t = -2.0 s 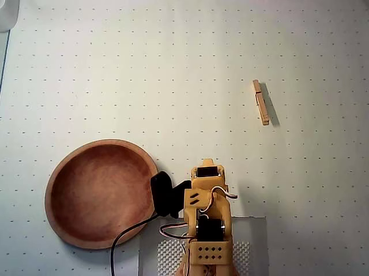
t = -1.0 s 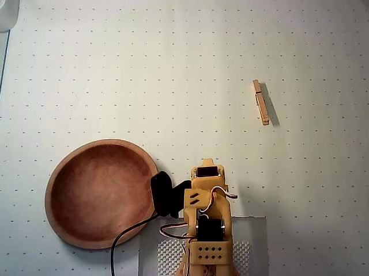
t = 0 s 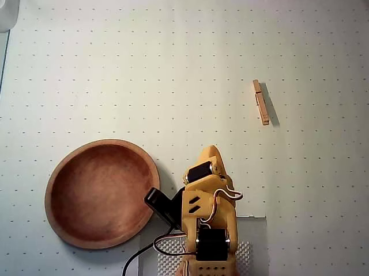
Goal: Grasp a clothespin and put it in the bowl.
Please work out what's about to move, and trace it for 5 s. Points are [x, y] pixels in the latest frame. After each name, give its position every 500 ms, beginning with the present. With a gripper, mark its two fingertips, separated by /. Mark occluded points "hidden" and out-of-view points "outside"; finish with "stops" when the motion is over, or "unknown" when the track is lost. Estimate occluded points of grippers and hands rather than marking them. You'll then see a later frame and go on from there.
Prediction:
gripper: [212, 146]/[212, 146] [222, 140]/[222, 140] [229, 161]/[229, 161] [240, 152]/[240, 152] [257, 125]/[257, 125] [280, 118]/[280, 118] [281, 122]/[281, 122] [270, 116]/[270, 116] [273, 108]/[273, 108] [273, 108]/[273, 108] [268, 117]/[268, 117]

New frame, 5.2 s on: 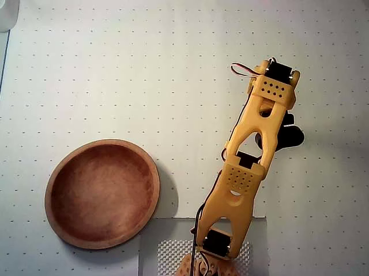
gripper: [268, 118]/[268, 118] [268, 118]/[268, 118] [269, 114]/[242, 114] [272, 108]/[243, 108] [274, 118]/[245, 119] [275, 123]/[247, 125] [285, 119]/[257, 120] [282, 113]/[254, 114] [272, 109]/[244, 112] [272, 106]/[246, 108] [272, 106]/[268, 106]

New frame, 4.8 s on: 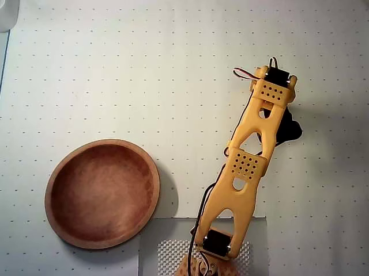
wooden clothespin: [259, 102] [259, 102] hidden [240, 80] [210, 106] [171, 126] [146, 134] hidden hidden hidden hidden
gripper: [272, 106]/[266, 106] [272, 105]/[268, 106] [265, 94]/[261, 94] [245, 87]/[240, 88] [217, 112]/[212, 112] [179, 130]/[174, 131] [142, 149]/[137, 151] [125, 167]/[121, 170] [119, 182]/[115, 185] [105, 188]/[101, 191] [108, 194]/[104, 197]

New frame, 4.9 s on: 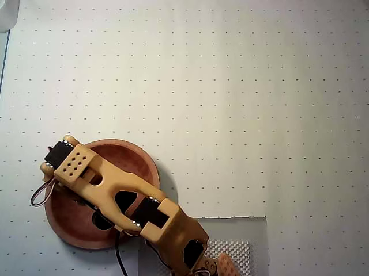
gripper: [108, 193]/[104, 197] [108, 194]/[104, 197] [108, 194]/[88, 213] [125, 156]/[100, 169] [175, 118]/[146, 115] [176, 116]/[175, 115] [209, 99]/[209, 99] [211, 100]/[211, 100] [209, 124]/[209, 124] [209, 138]/[209, 138] [208, 158]/[208, 158]

